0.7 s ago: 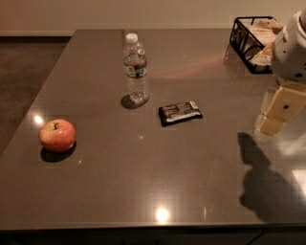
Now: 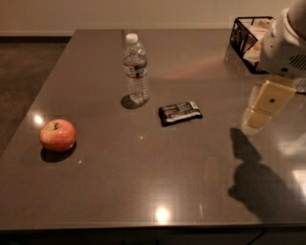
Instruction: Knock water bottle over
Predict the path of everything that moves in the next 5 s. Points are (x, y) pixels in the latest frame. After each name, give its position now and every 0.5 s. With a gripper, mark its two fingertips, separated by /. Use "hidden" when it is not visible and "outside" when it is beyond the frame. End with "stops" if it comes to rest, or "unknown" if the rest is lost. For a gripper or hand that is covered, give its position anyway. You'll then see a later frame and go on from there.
clear plastic water bottle: (136, 71) (136, 71) (136, 71) (136, 71) (136, 71) (136, 71) (136, 71) (136, 69) (136, 65) (148, 57) (157, 68)
robot gripper with yellow fingers: (248, 133)/(247, 114) (222, 124)/(221, 107) (198, 114)/(198, 98) (174, 103)/(176, 90) (155, 94)/(158, 81) (138, 88)/(142, 75) (127, 85)/(133, 71) (122, 81)/(128, 67) (124, 72)/(127, 65) (137, 66)/(139, 58) (149, 78)/(149, 69)

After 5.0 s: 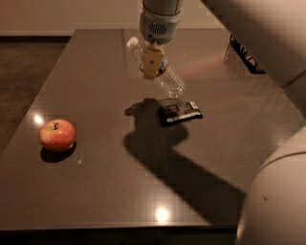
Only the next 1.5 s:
clear plastic water bottle: (157, 68) (155, 79) (154, 85) (153, 89)
robot gripper with yellow fingers: (149, 78)/(149, 69) (149, 89)/(149, 79) (150, 99)/(149, 87) (150, 110)/(150, 93)

